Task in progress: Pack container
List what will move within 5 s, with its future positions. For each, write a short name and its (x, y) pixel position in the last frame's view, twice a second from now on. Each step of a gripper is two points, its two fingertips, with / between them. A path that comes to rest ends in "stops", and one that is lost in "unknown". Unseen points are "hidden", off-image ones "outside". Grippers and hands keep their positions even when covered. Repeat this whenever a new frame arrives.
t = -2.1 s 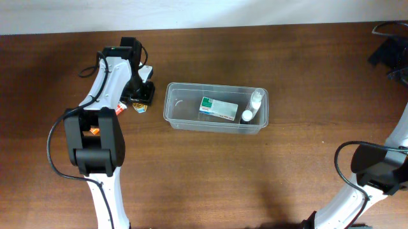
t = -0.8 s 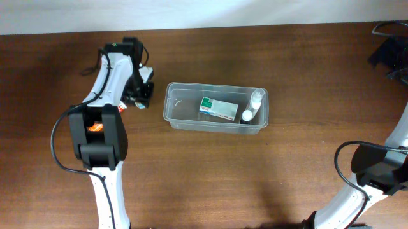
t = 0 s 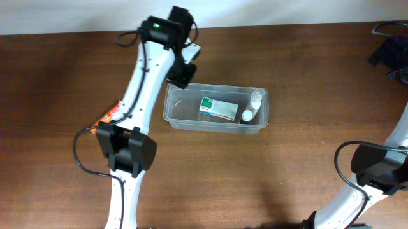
orange tube with white cap: (108, 118) (108, 118) (108, 118) (108, 118) (107, 118) (107, 118) (109, 118) (109, 118) (109, 118) (110, 120) (116, 117)
robot's left gripper: (175, 81)/(185, 85) (181, 96)/(190, 100) (184, 103)/(193, 107) (183, 102)/(195, 107) (181, 92)/(193, 98) (154, 81)/(169, 86) (102, 100)/(125, 102) (102, 106)/(122, 108) (104, 115)/(124, 119) (110, 115)/(123, 117) (115, 116)/(122, 117)

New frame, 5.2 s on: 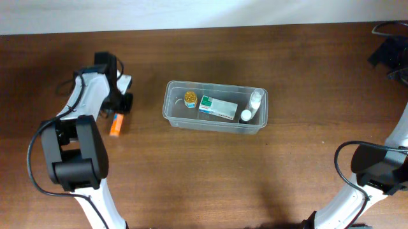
orange tube with white cap: (119, 116) (134, 84) (122, 92) (122, 76) (120, 67) (119, 60) hidden hidden hidden (125, 79) (134, 79)
robot's left gripper: (119, 109)/(126, 110) (155, 72)/(163, 77) (195, 88)/(200, 96) (163, 48)/(182, 62) (110, 23)/(134, 28) (117, 36)/(138, 40) (112, 48)/(133, 51) (113, 59)/(134, 63) (114, 72)/(133, 76) (124, 79)/(130, 80) (135, 83)/(142, 84)

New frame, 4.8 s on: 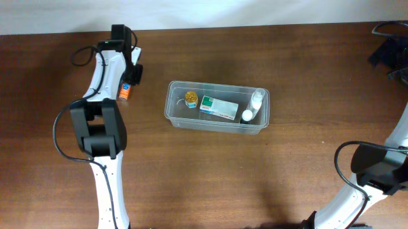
orange tube with white cap: (128, 80) (143, 76) (152, 65) (171, 56) (188, 83) (197, 99) (202, 106) (204, 116) (204, 125) (205, 128) (205, 128)
robot's left gripper: (128, 80)/(134, 81) (144, 74)/(151, 75) (149, 60)/(155, 62) (171, 47)/(178, 51) (190, 87)/(196, 92) (199, 97)/(202, 103) (207, 100)/(210, 107) (207, 115)/(209, 121) (207, 111)/(211, 122) (201, 98)/(209, 115) (121, 72)/(160, 92)

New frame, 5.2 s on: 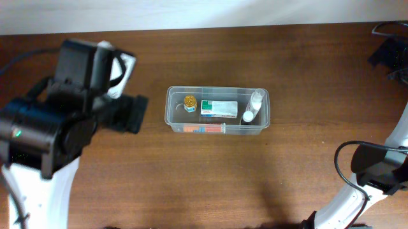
robot's left gripper: (92, 97)/(136, 109) (70, 147)/(115, 139) (109, 152)/(141, 142) (112, 162)/(141, 150) (107, 161)/(137, 149) (104, 163)/(132, 150) (107, 157)/(137, 149) (102, 152)/(132, 145) (98, 150)/(130, 143) stops

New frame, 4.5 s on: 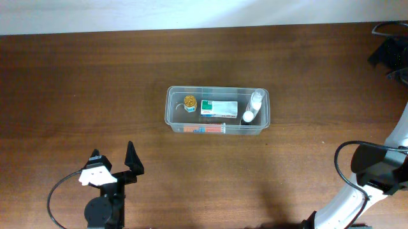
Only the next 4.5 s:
robot's right gripper: (376, 66)/(407, 89) (376, 66)/(407, 89) (376, 56)/outside (344, 79)/(386, 94) (304, 123)/(343, 121) (296, 133)/(333, 129) (295, 133)/(331, 131) (292, 138)/(326, 137) (291, 138)/(324, 137) (287, 139)/(320, 137)

